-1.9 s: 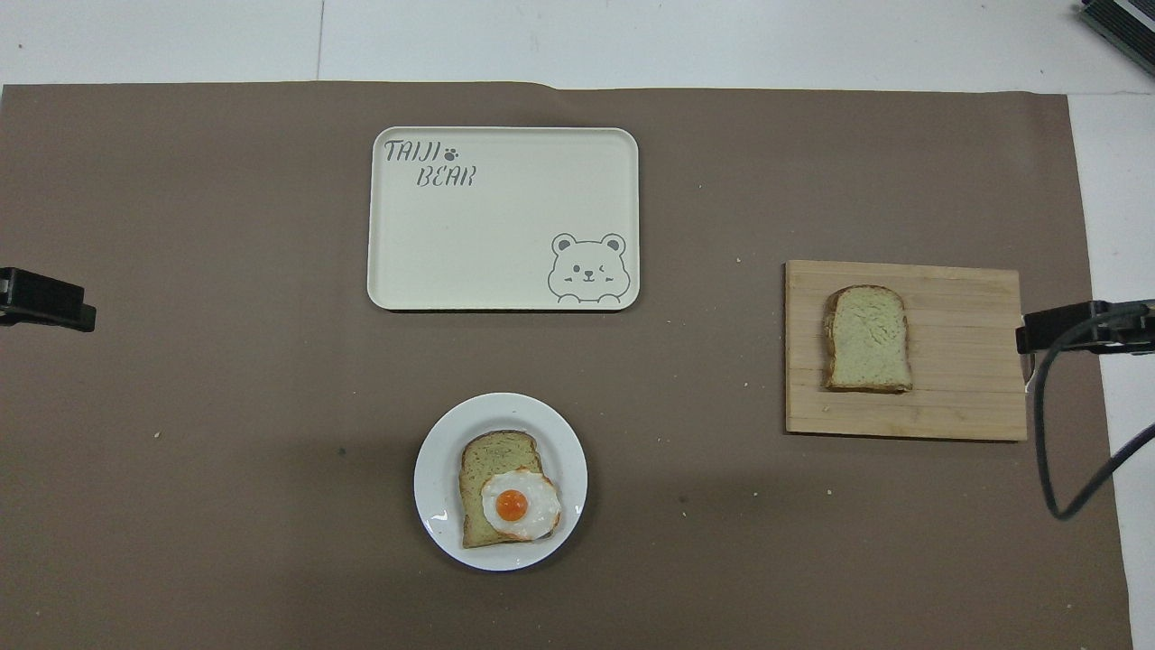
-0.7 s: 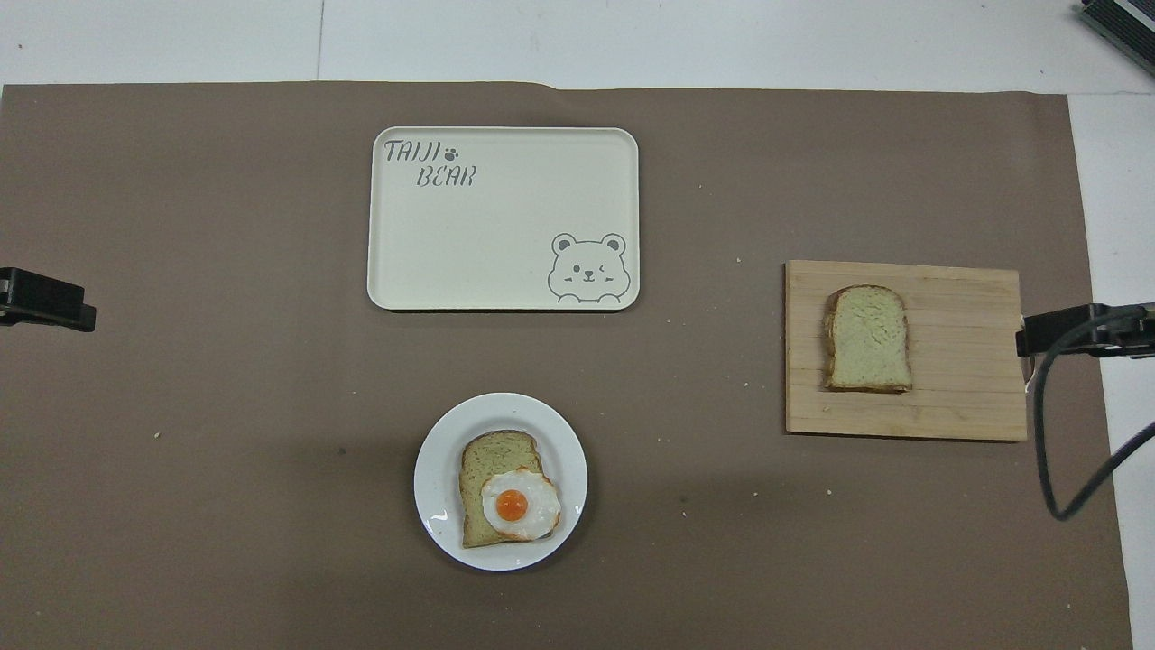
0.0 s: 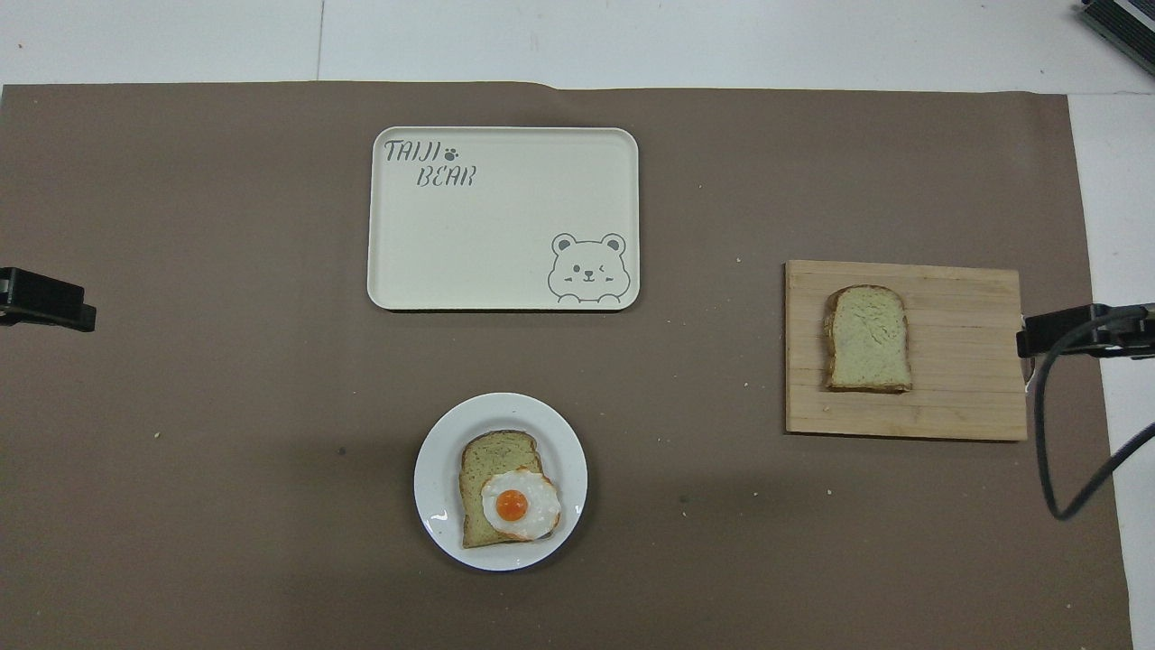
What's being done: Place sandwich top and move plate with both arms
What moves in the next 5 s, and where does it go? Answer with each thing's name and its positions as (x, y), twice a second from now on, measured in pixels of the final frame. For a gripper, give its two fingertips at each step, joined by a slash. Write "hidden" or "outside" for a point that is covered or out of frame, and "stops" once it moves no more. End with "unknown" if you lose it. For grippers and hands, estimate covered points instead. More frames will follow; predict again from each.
robot's right gripper: (1133, 346)/(1027, 344) (1133, 346)/(1027, 344) (1133, 346)/(1027, 344) (1134, 346)/(1028, 344) (1136, 347)/(1030, 344) (1135, 348)/(1030, 345) (1111, 344)/(1012, 342) (1023, 320)/(946, 321) (947, 291)/(886, 302) (924, 302)/(870, 316) (919, 316)/(869, 328)

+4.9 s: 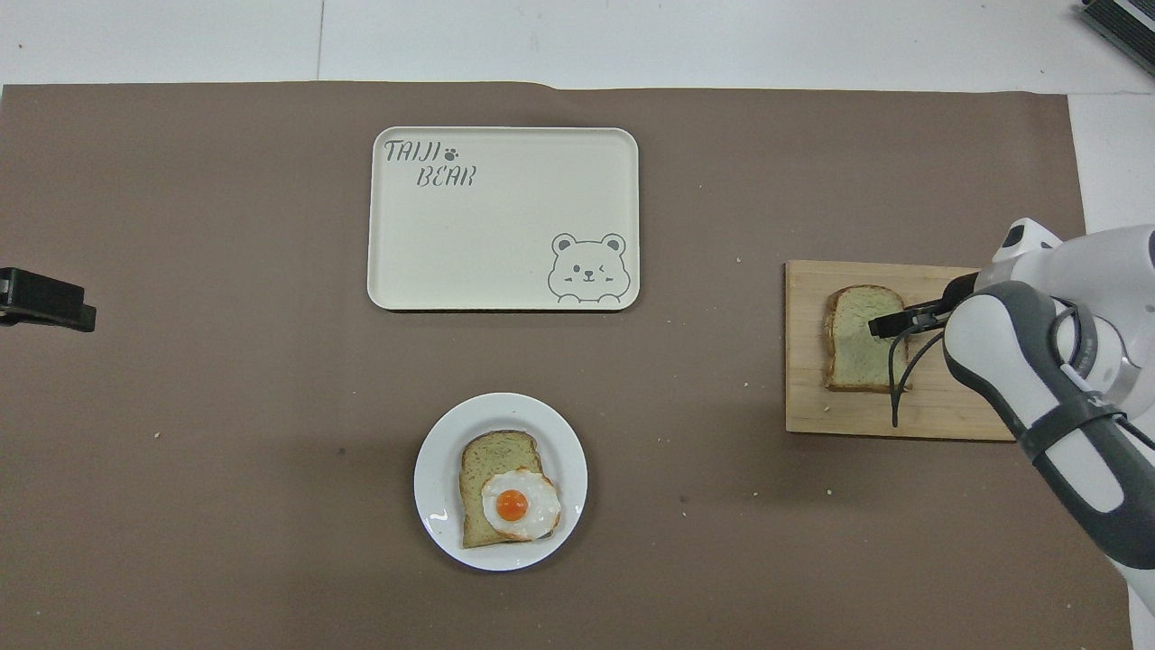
plain bread slice: (868, 339) (865, 339) (860, 338) (859, 336) (829, 340) (714, 358) (597, 405) (522, 452) (511, 463) stops
robot's left gripper: (84, 317)/outside (84, 317)/outside (84, 317)/outside (84, 317)/outside (84, 317)/outside (84, 317)/outside (84, 317)/outside (84, 317)/outside (84, 317)/outside (106, 325)/(4, 328) (222, 390)/(135, 386)
robot's right gripper: (924, 314)/(872, 327) (897, 322)/(878, 325) (892, 323)/(886, 323) (888, 316)/(884, 317) (881, 315)/(876, 316) (742, 333)/(737, 334) (637, 378)/(631, 379) (557, 428)/(552, 429) (535, 454)/(530, 455) (538, 445)/(533, 446) (573, 423)/(518, 431)

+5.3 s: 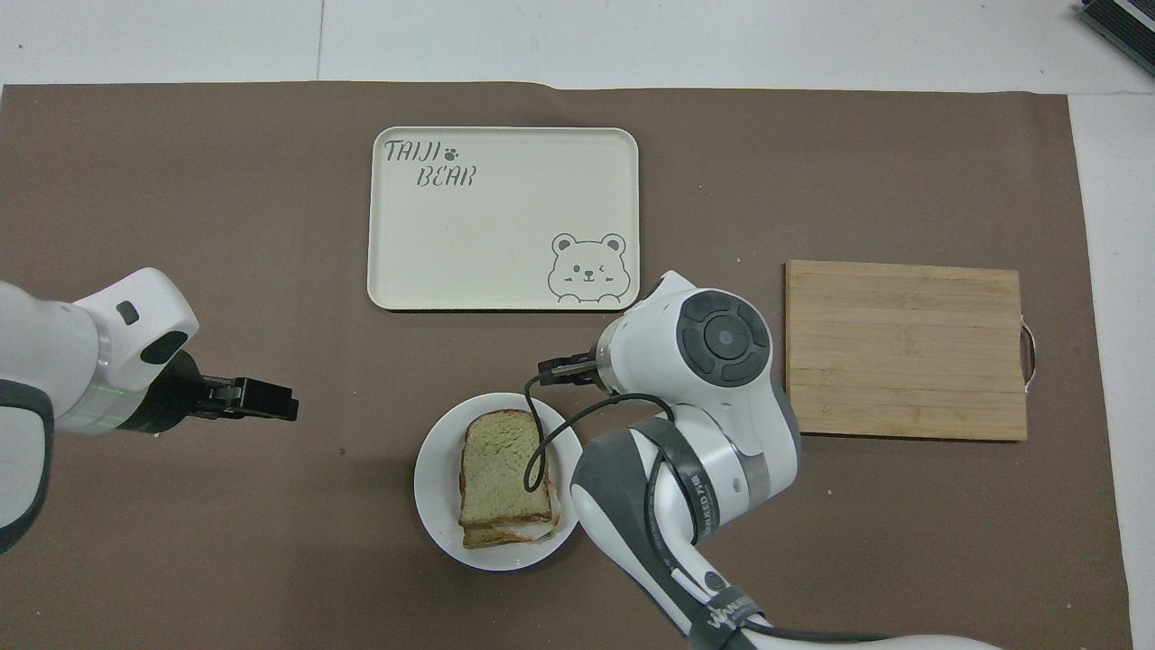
plain bread slice: (505, 469) (505, 469) (505, 469) (505, 469) (508, 470) (516, 470) (519, 462) (501, 421) (470, 361) (448, 292) (431, 245)
round white plate: (500, 482) (500, 482) (500, 482) (500, 482) (503, 483) (512, 483) (513, 476) (491, 438) (463, 380) (442, 308) (424, 260)
egg-topped bread slice: (503, 489) (503, 489) (503, 489) (503, 489) (507, 490) (515, 490) (516, 483) (494, 444) (465, 387) (443, 315) (426, 268)
fried egg: (520, 504) (520, 504) (520, 504) (520, 504) (523, 504) (532, 504) (533, 497) (512, 458) (484, 402) (462, 331) (444, 284)
robot's left gripper: (291, 406)/(217, 405) (361, 423)/(301, 426) (421, 444)/(381, 445) (448, 468)/(412, 467) (452, 479)/(429, 478) (470, 484)/(453, 484) (468, 474)/(461, 474) (441, 437)/(436, 438) (408, 382)/(404, 383) (394, 304)/(389, 304) (357, 256)/(353, 257)
robot's right gripper: (625, 366)/(558, 373) (743, 310)/(669, 316) (854, 287)/(771, 284) (954, 298)/(863, 296) (1028, 315)/(937, 311) (1082, 322)/(987, 315) (1135, 334)/(1032, 326) (1153, 335)/(1042, 330) stops

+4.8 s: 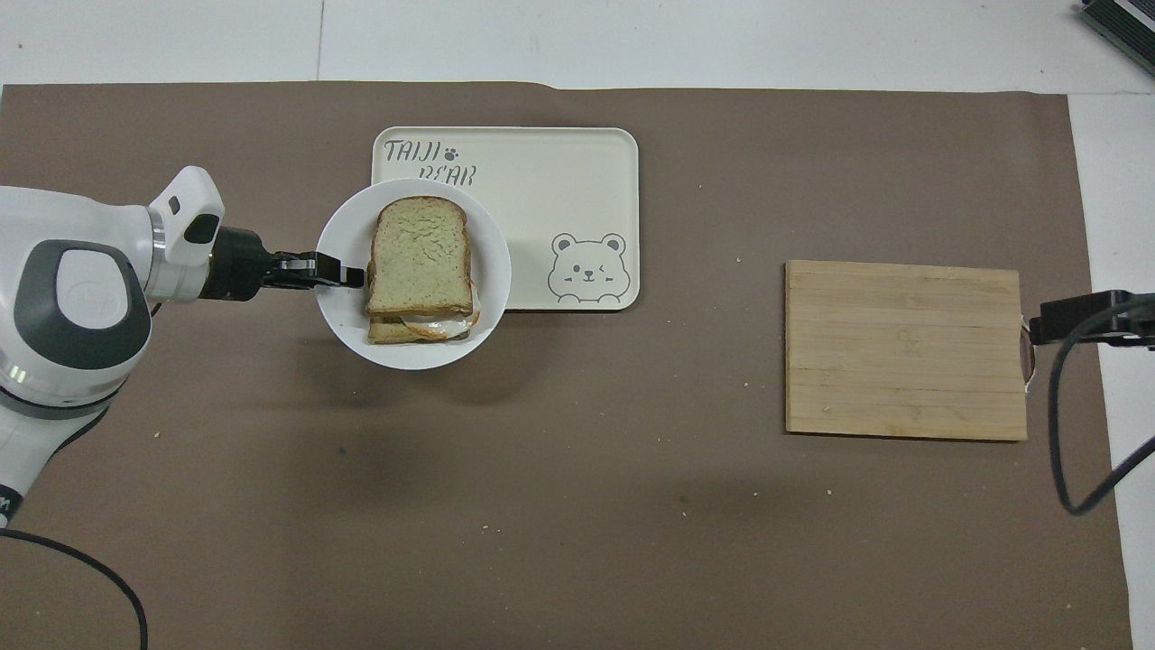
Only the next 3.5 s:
plain bread slice: (421, 258) (444, 229) (489, 214) (494, 199) stops
round white plate: (413, 274) (438, 243) (484, 228) (491, 211) stops
egg-topped bread slice: (415, 282) (440, 252) (484, 235) (489, 220) stops
fried egg: (435, 298) (456, 269) (497, 252) (500, 238) stops
robot's left gripper: (360, 274)/(355, 274) (384, 245)/(380, 246) (436, 220)/(432, 221) (444, 182)/(418, 189) (363, 156)/(318, 174) (277, 200)/(209, 203) (187, 245)/(100, 241) (133, 283)/(35, 277)

